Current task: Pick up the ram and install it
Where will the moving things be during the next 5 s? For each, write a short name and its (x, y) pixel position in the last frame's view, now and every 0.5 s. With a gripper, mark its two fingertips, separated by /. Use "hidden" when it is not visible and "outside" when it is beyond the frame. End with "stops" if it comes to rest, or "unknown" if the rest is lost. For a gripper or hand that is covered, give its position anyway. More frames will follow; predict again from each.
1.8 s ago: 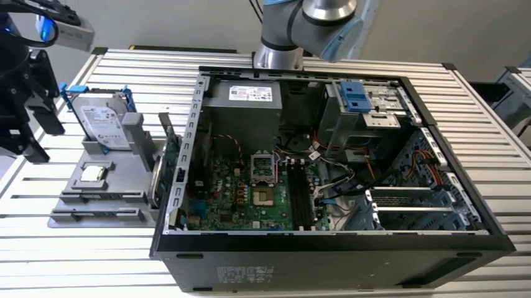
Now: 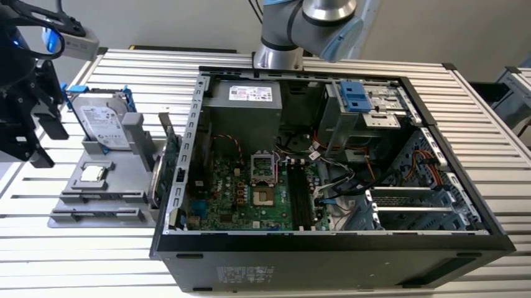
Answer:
gripper: (62, 122)/(35, 173) (63, 124)/(37, 175) (65, 126)/(39, 176) (66, 128)/(41, 178) (68, 130)/(43, 179) (69, 131)/(44, 181) (70, 132)/(45, 182) (71, 134)/(47, 183) (72, 135)/(48, 185) stops

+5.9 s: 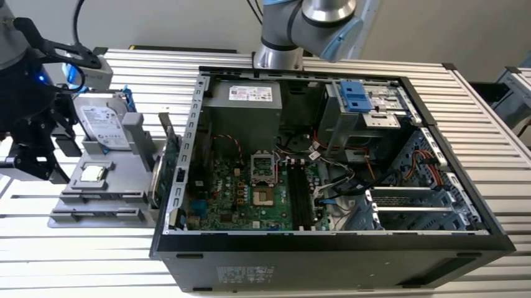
gripper: (75, 141)/(53, 189) (76, 142)/(54, 191) (77, 144)/(56, 192) (78, 145)/(57, 194) (79, 146)/(58, 195) (80, 148)/(59, 196) (82, 149)/(62, 197) (84, 151)/(64, 199) (85, 153)/(65, 201) (86, 154)/(67, 202) (87, 156)/(68, 204)

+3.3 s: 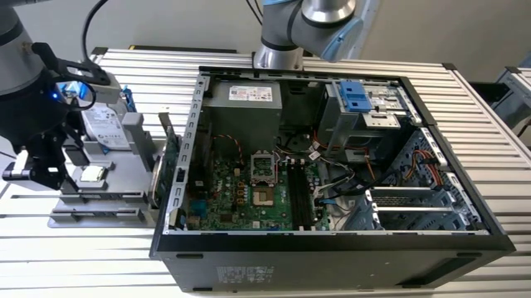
gripper: (83, 150)/(63, 198) (85, 152)/(64, 200) (86, 154)/(66, 202) (87, 156)/(67, 203) (88, 157)/(69, 205) (89, 160)/(70, 207) (89, 162)/(70, 210) (90, 165)/(71, 213) (90, 167)/(72, 215) (91, 169)/(72, 218) (90, 172)/(72, 222)

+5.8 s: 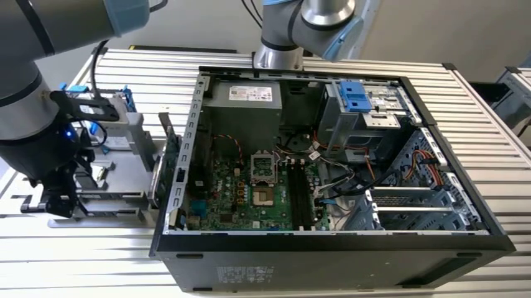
gripper: (92, 175)/(73, 224) (93, 177)/(76, 226) (95, 180)/(78, 228) (96, 181)/(79, 229) (97, 183)/(80, 231) (98, 184)/(80, 232) (99, 186)/(82, 233) (101, 186)/(84, 233) (102, 187)/(86, 233) stops

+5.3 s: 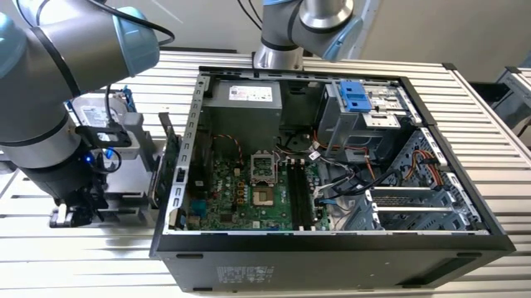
gripper: (104, 190)/(88, 235) (104, 190)/(89, 236) (104, 190)/(89, 236) (104, 190)/(89, 236) (104, 190)/(89, 236) (104, 190)/(89, 236) (104, 190)/(89, 236) (104, 190)/(90, 236) (104, 190)/(90, 236) (100, 216)/(100, 216) (100, 216)/(100, 216)

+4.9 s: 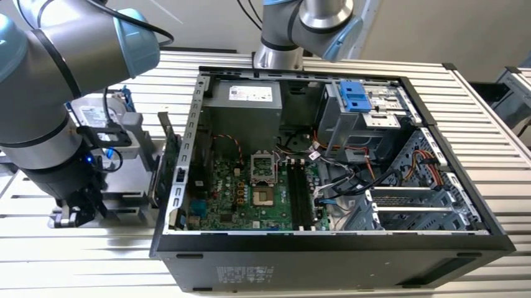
RAM stick: (95, 214) (95, 214) (95, 214) (95, 213) (93, 211) (91, 209) (90, 208) (88, 206) (86, 204) stops
gripper: (100, 216)/(100, 216) (100, 216)/(100, 216) (100, 216)/(100, 216) (99, 215)/(99, 215) (97, 213)/(97, 213) (95, 210)/(95, 210) (94, 208)/(94, 208) (92, 206)/(92, 206) (91, 205)/(91, 205) stops

